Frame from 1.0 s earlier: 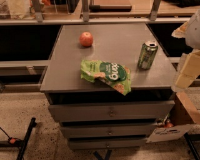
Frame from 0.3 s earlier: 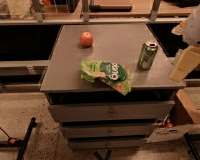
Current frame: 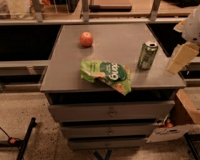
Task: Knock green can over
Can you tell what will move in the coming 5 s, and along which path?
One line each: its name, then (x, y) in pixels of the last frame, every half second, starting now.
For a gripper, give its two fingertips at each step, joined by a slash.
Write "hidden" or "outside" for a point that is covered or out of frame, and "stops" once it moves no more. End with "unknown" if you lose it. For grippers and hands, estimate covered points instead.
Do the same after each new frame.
green soda can: (148, 55) (148, 55) (148, 55) (148, 55) (148, 55) (148, 55) (147, 53) (148, 49) (150, 43) (155, 44) (159, 46)
robot gripper with beige fingers: (168, 74)/(174, 29) (164, 67)/(176, 31) (158, 65)/(171, 34) (151, 65)/(163, 38) (144, 65)/(155, 41) (140, 62)/(148, 46) (138, 58)/(143, 50) (140, 56)/(144, 47) (144, 51)/(145, 43) (150, 53)/(149, 45) (155, 55)/(154, 47)

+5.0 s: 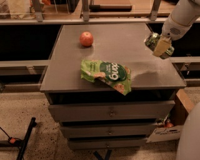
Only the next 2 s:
green soda can: (159, 46) (160, 50) (160, 54) (157, 61) (154, 69)
robot gripper with beige fingers: (155, 55)/(154, 47) (157, 59)/(155, 51) (157, 63)/(156, 54) (156, 67)/(155, 54) (155, 71)/(154, 53)

